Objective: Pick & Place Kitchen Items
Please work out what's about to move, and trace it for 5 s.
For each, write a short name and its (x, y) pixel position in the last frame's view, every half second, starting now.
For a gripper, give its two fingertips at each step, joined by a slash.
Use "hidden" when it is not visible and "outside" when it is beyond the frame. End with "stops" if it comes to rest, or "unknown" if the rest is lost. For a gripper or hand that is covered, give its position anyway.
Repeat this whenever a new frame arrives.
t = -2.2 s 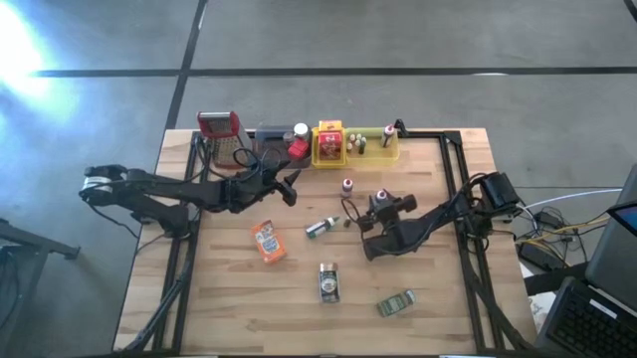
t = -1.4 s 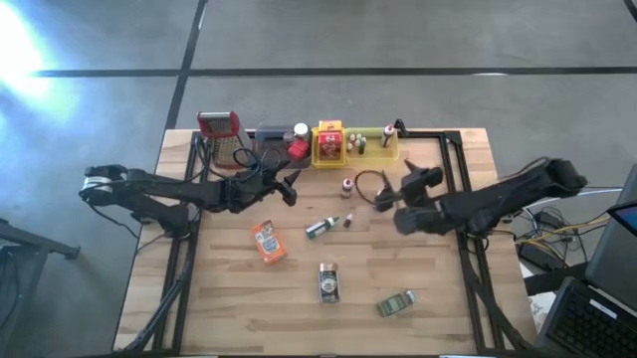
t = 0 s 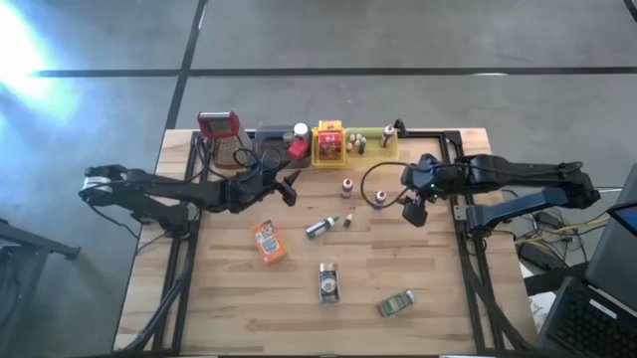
small food coloring bottle with red cap: (379, 200) (379, 200) (379, 200) (379, 200) (379, 200) (379, 200) (380, 194) (382, 184) (391, 147) (387, 143) (386, 144)
robot's right gripper: (397, 201)/(403, 185) (391, 199)/(396, 185) (384, 201)/(389, 186) (379, 202)/(384, 190) (376, 202)/(381, 190) (377, 199)/(380, 191) (377, 199)/(380, 192) (379, 189)/(381, 182) (389, 146)/(393, 140) (385, 140)/(388, 135) (383, 141)/(386, 136)

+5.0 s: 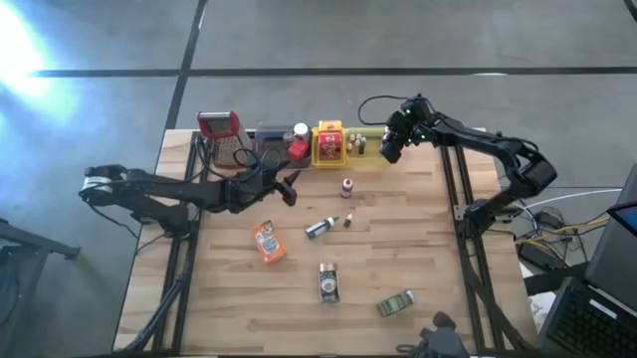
robot's right gripper: (383, 141)/(386, 136) (385, 141)/(389, 136) (386, 141)/(392, 134) (392, 134)/(397, 126) (391, 160)/(393, 154) (396, 204)/(395, 201) (402, 231)/(401, 231) (395, 249)/(395, 249) (404, 275)/(404, 274) (414, 296)/(412, 284) (421, 296)/(419, 283)

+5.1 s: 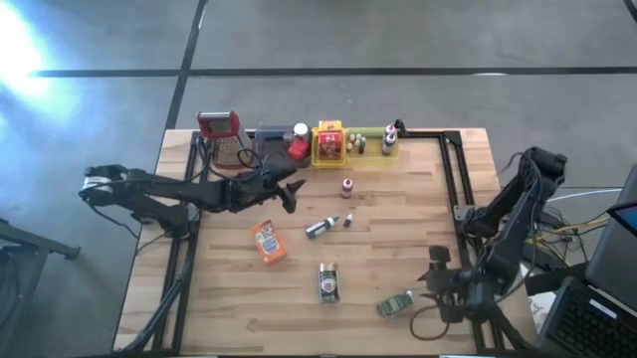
herb jar with green lid: (396, 303) (396, 303) (396, 303) (396, 303) (395, 300) (391, 290) (372, 267) hidden hidden hidden hidden
robot's right gripper: (421, 295)/(419, 282) (420, 304)/(413, 285) (418, 305)/(409, 282) (410, 307)/(403, 285) (405, 313)/(400, 295) (401, 302)/(398, 289) (388, 274)/(386, 260) (372, 243)/(371, 229) (371, 243)/(370, 230) (363, 249)/(361, 236) (374, 249)/(372, 236)

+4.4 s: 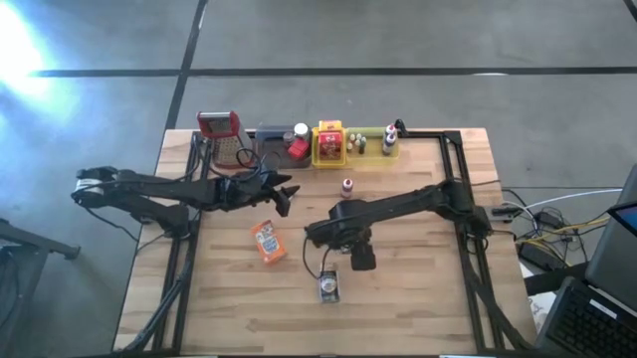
herb jar with green lid: hidden hidden hidden hidden (391, 248) (424, 253) (432, 256) (421, 256) (409, 256) stops
robot's right gripper: (366, 247)/(364, 234) (371, 249)/(369, 236) (374, 249)/(372, 236) (379, 245)/(377, 231) (409, 253)/(411, 241) (433, 267)/(439, 256) (437, 268)/(443, 255) (429, 267)/(433, 255) (417, 267)/(421, 253) (393, 249)/(394, 235) (401, 225)/(405, 213)

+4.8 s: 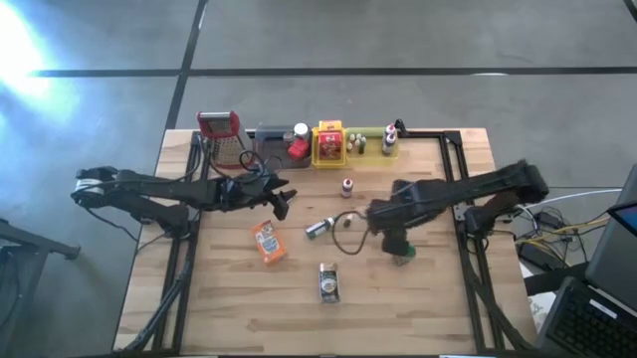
herb jar with green lid: (404, 256) (404, 256) (404, 256) (404, 256) (404, 256) (404, 256) (405, 254) (402, 251) (388, 246) (375, 240) (368, 238)
robot's left gripper: (289, 182)/(296, 192) (289, 185)/(296, 194) (289, 184)/(296, 194) (289, 184)/(297, 194) (289, 184)/(297, 194) (290, 184)/(297, 193) (290, 184)/(297, 193) (293, 189)/(299, 199) (311, 205)/(312, 220) (332, 220)/(331, 236) (356, 224)/(354, 242)
robot's right gripper: (390, 228)/(392, 215) (412, 228)/(415, 220) (422, 268)/(425, 262) (414, 281)/(425, 270) (400, 277)/(414, 265) (394, 266)/(408, 255) (394, 260)/(407, 251) (395, 261)/(403, 252) (382, 251)/(386, 239) (363, 251)/(363, 237) (361, 251)/(360, 237)

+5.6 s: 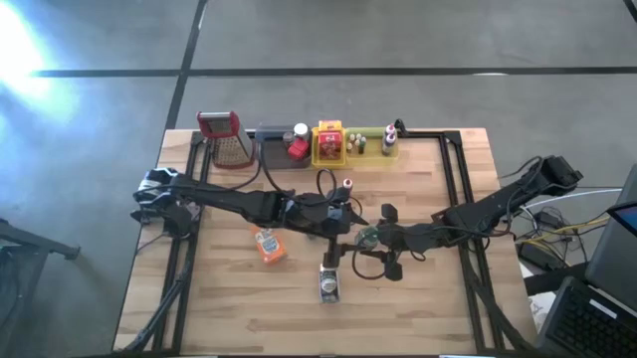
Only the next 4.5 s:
herb jar with green lid: (368, 238) (368, 238) (368, 239) (353, 213) (337, 188) (313, 158) (281, 136) (274, 131) (274, 135) (275, 139)
robot's left gripper: (368, 224)/(366, 248) (375, 225)/(374, 248) (376, 228)/(374, 245) (375, 226)/(374, 243) (338, 175)/(346, 191) (311, 148)/(322, 159) (277, 128)/(290, 133) (269, 124)/(282, 126) (268, 126)/(281, 126) (269, 129)/(282, 130)
robot's right gripper: (361, 251)/(360, 237) (361, 251)/(360, 237) (360, 251)/(360, 237) (361, 255)/(361, 233) (375, 250)/(378, 229) (376, 244)/(378, 227) (390, 207)/(398, 195) (406, 193)/(412, 184) stops

